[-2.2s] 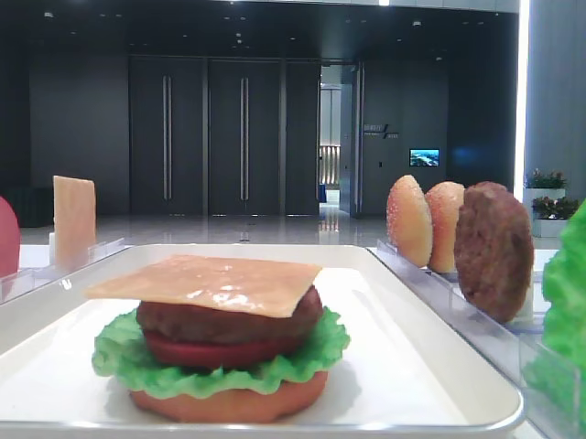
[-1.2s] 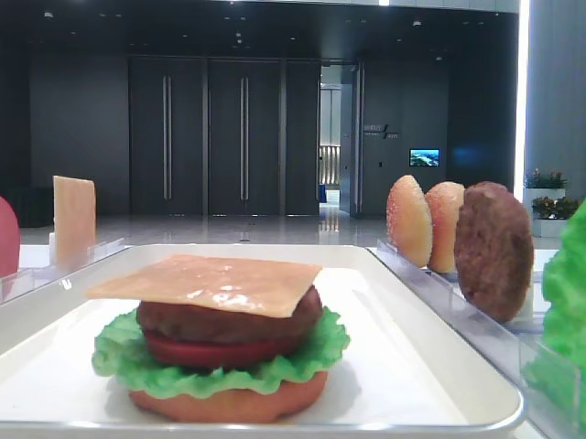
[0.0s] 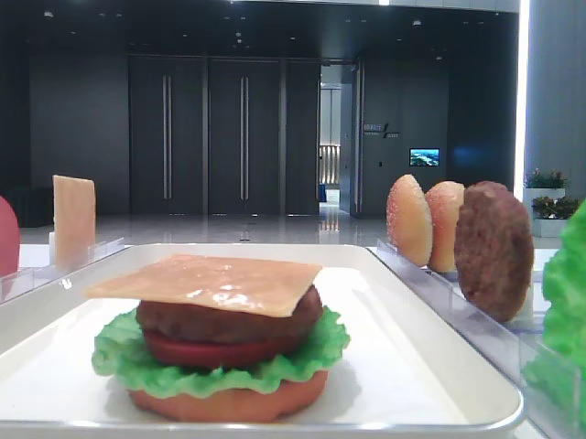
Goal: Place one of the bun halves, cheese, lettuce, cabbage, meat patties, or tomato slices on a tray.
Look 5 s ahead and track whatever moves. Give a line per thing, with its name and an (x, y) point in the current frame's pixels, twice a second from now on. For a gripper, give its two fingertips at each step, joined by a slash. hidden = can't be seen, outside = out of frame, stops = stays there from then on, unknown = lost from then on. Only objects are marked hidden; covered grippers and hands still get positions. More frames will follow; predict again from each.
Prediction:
black robot gripper: outside outside (561, 39)/(584, 41) (523, 68)/(577, 72) (467, 64)/(533, 68) (411, 85)/(476, 91) (381, 124)/(444, 132) (370, 150)/(431, 158) (368, 165)/(428, 174) (367, 179)/(427, 187) (367, 185)/(426, 194)

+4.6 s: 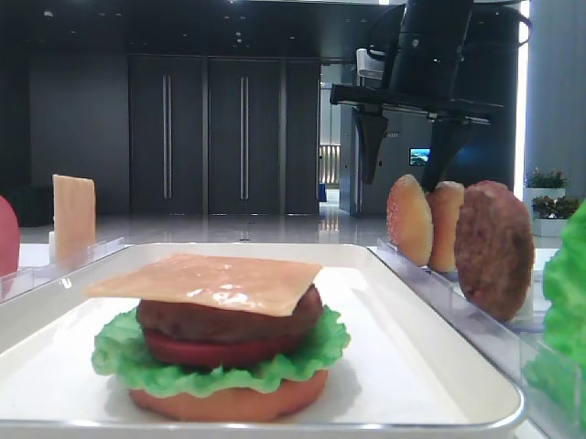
sesame bun top: (409, 221) (409, 221) (409, 221) (409, 221) (407, 219) (407, 218) (408, 187) (408, 156) (398, 119) (353, 67) (279, 40)
black robot gripper: (367, 183)/(427, 191) (366, 186)/(426, 195) (366, 189)/(425, 198) (370, 190)/(421, 197) (387, 193)/(414, 193) (389, 192)/(409, 189) (390, 158)/(410, 155) (390, 124)/(411, 122) (381, 81)/(406, 79) (351, 28)/(381, 27) (297, 0)/(332, 0)

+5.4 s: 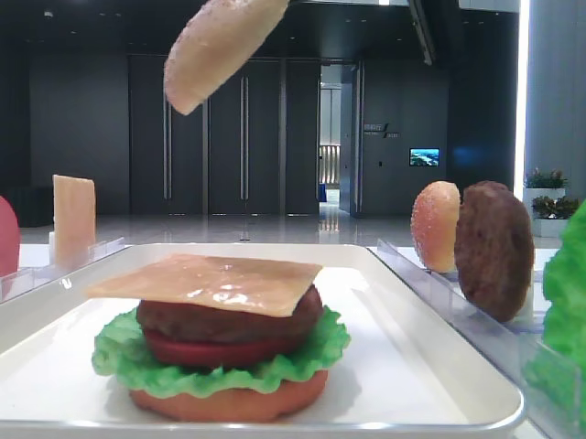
sesame bun top: (225, 48) (218, 86) (211, 125) (204, 164) (204, 185) (208, 199) (211, 207) (211, 210) (212, 211) (212, 215) (216, 219)
black robot gripper: (250, 0)/(289, 0) (245, 29)/(287, 39) (241, 57)/(284, 78) (236, 86)/(281, 116) (235, 105)/(280, 135) (237, 119)/(283, 149) (241, 130)/(287, 157) (243, 135)/(289, 161) (243, 136)/(290, 163) (245, 141)/(288, 193) (248, 149)/(296, 228)

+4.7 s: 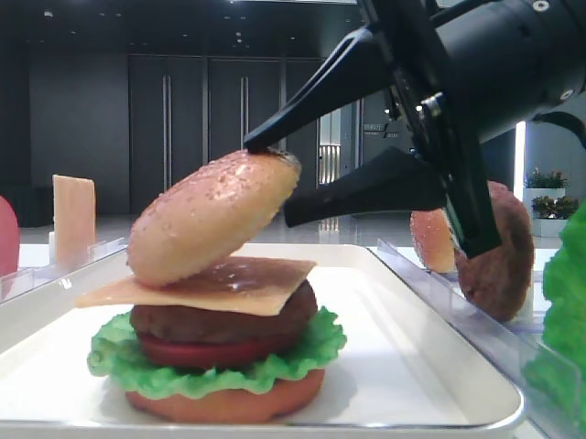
sesame bun top: (212, 218) (218, 220) (224, 234) (230, 249) (233, 256) stops
black robot gripper: (245, 144)/(286, 214) (249, 154)/(304, 239) (260, 158)/(328, 250) (270, 163)/(351, 261) (281, 123)/(368, 223) (299, 71)/(387, 163) (332, 36)/(424, 112) (387, 32)/(485, 84) (420, 37)/(521, 77) outside outside

